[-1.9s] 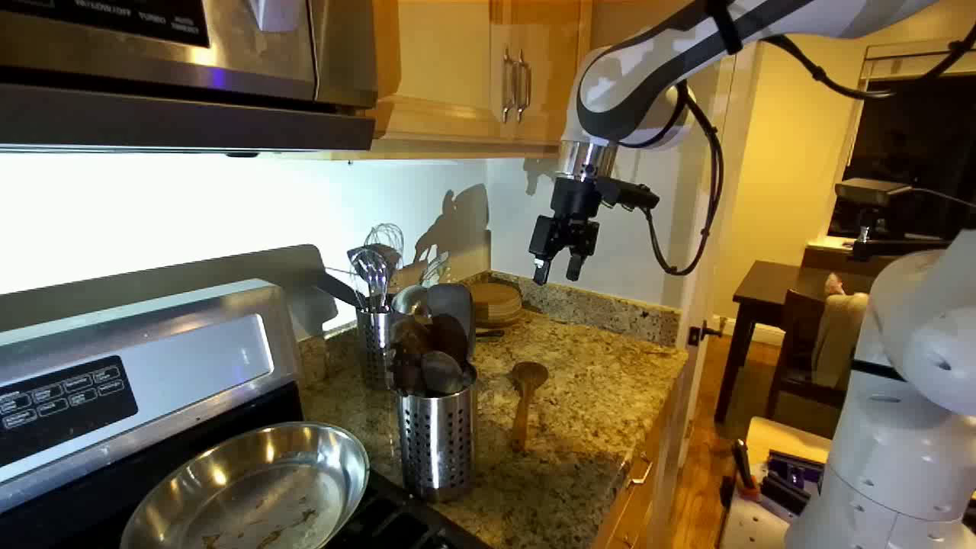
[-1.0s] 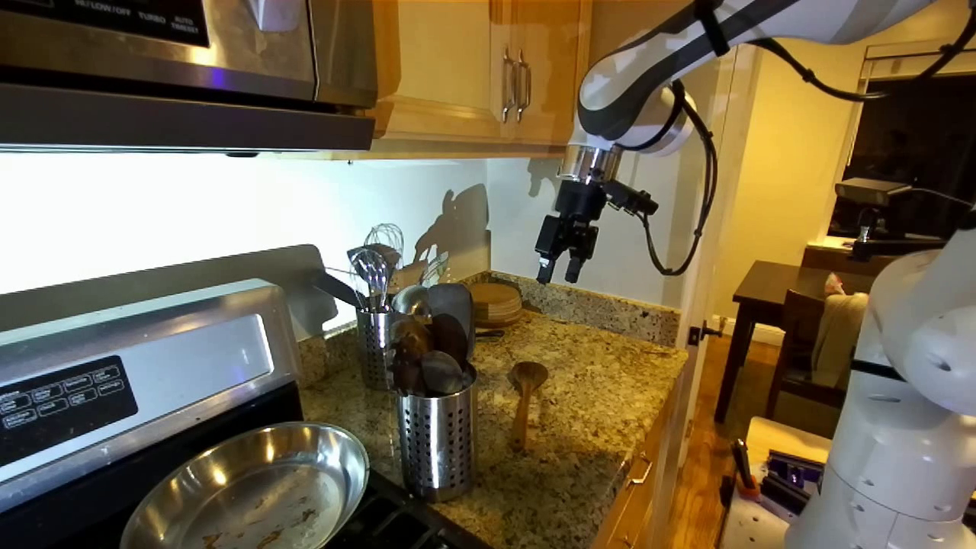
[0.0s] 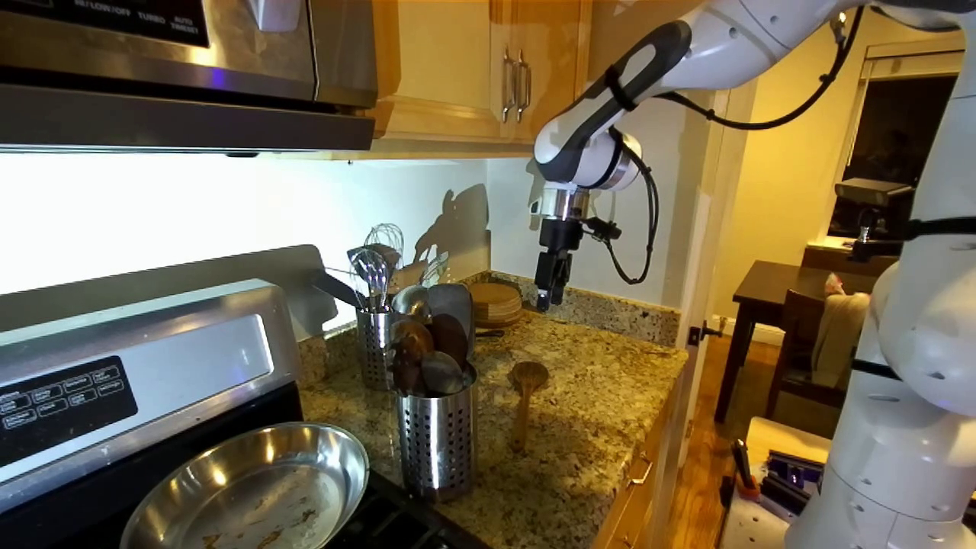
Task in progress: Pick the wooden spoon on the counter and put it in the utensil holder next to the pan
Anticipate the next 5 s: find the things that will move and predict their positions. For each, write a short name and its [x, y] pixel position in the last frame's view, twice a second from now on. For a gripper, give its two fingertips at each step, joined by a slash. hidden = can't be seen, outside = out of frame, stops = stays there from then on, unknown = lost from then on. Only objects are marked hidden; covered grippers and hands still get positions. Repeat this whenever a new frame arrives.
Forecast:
gripper: [556, 302]/[544, 308] [557, 305]/[545, 311] [566, 321]/[557, 330] [569, 336]/[560, 345] [558, 347]/[548, 354] [547, 352]/[537, 359] [536, 355]/[527, 362] [538, 361]/[529, 366] [535, 370]/[531, 372] [536, 373]/[533, 374] [540, 371]/[539, 371]

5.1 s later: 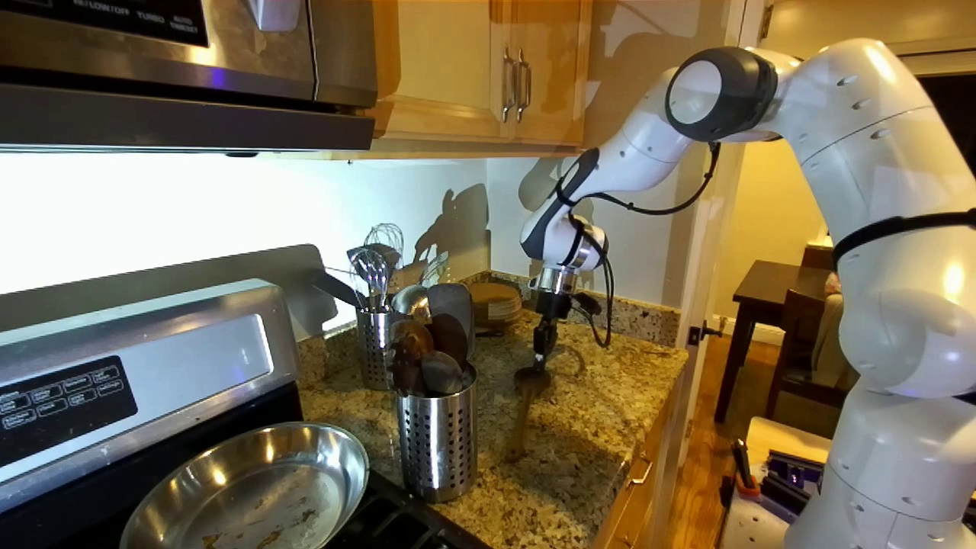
wooden spoon: [526, 406] [542, 395] stops
gripper: [541, 370]/[540, 370] [561, 363]/[560, 364] [568, 365]/[566, 366] [569, 363]/[561, 365] [563, 363]/[553, 364] [558, 365]/[548, 366] [561, 365]/[552, 366] stops

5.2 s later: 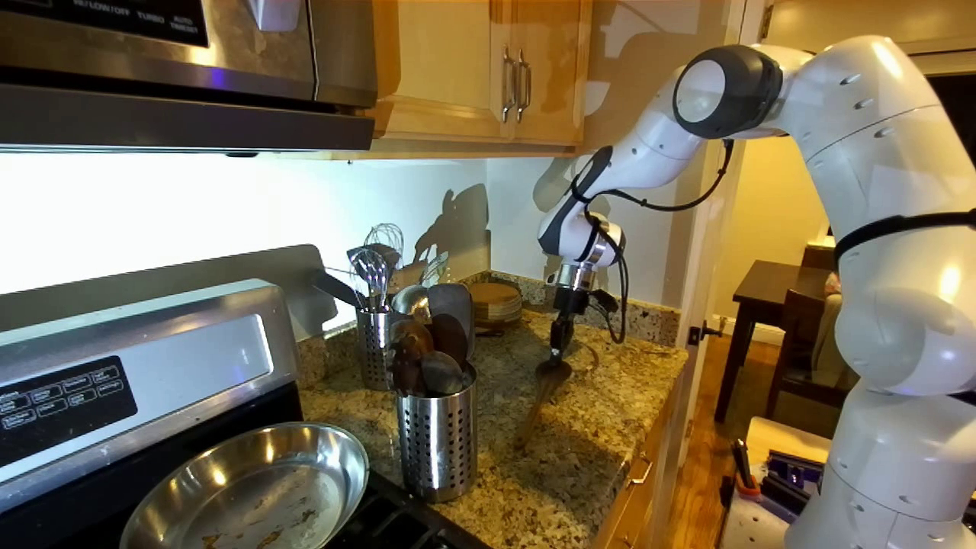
wooden spoon: [543, 395] [545, 373] [546, 350] [546, 320] [545, 287] [544, 262] [539, 246] [535, 244] [531, 242] [526, 233] [518, 215]
gripper: [557, 364]/[556, 364] [552, 341]/[552, 341] [556, 326]/[556, 325] [556, 288]/[557, 287] [555, 246]/[555, 245] [549, 215]/[550, 215] [540, 191]/[541, 192] [532, 181]/[534, 182] [530, 184]/[531, 185] [530, 184]/[531, 185] [523, 164]/[525, 166]

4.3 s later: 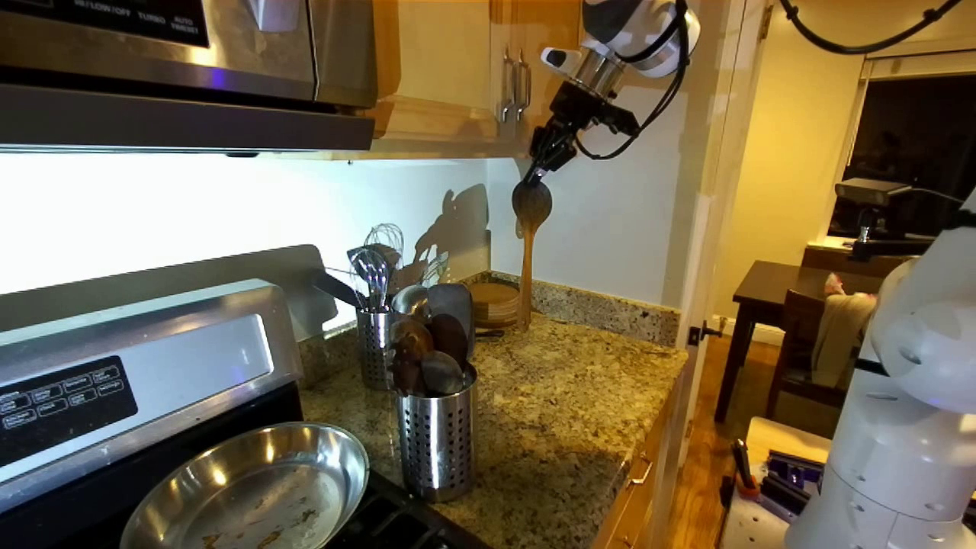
wooden spoon: [529, 241] [521, 223] [513, 205] [490, 183] [472, 166] [457, 151] [449, 154] [445, 167] [440, 185] [432, 220] [436, 250]
gripper: [530, 184]/[531, 185] [526, 179]/[528, 180] [517, 144]/[518, 146] [490, 116]/[492, 118] [464, 100]/[466, 102] [450, 73]/[453, 76] [444, 76]/[447, 78] [443, 86]/[446, 89] [430, 107]/[433, 109] [427, 145]/[430, 148] [423, 168]/[426, 171]

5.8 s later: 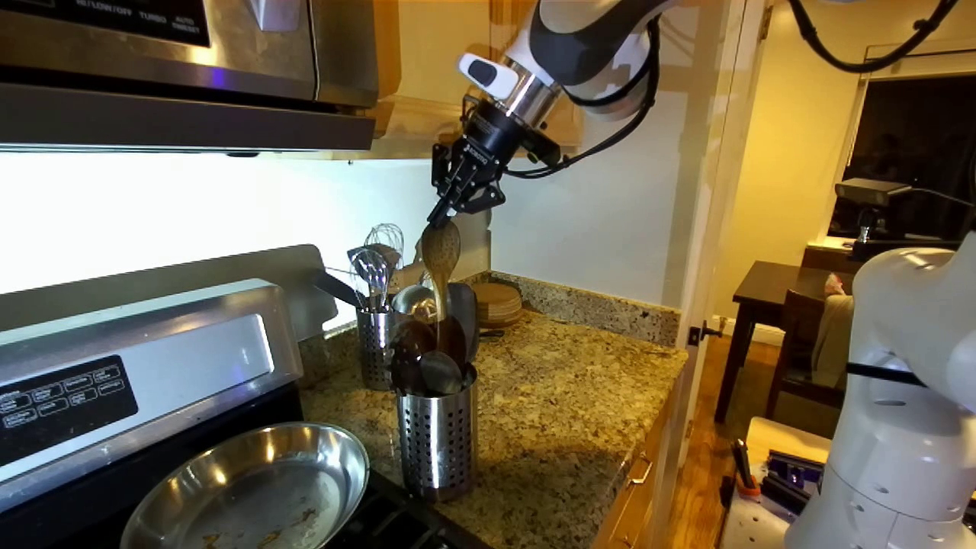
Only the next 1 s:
wooden spoon: [442, 297] [440, 340] [438, 383]
gripper: [435, 222]/[438, 225] [435, 243]/[442, 249] [440, 225]/[469, 246]

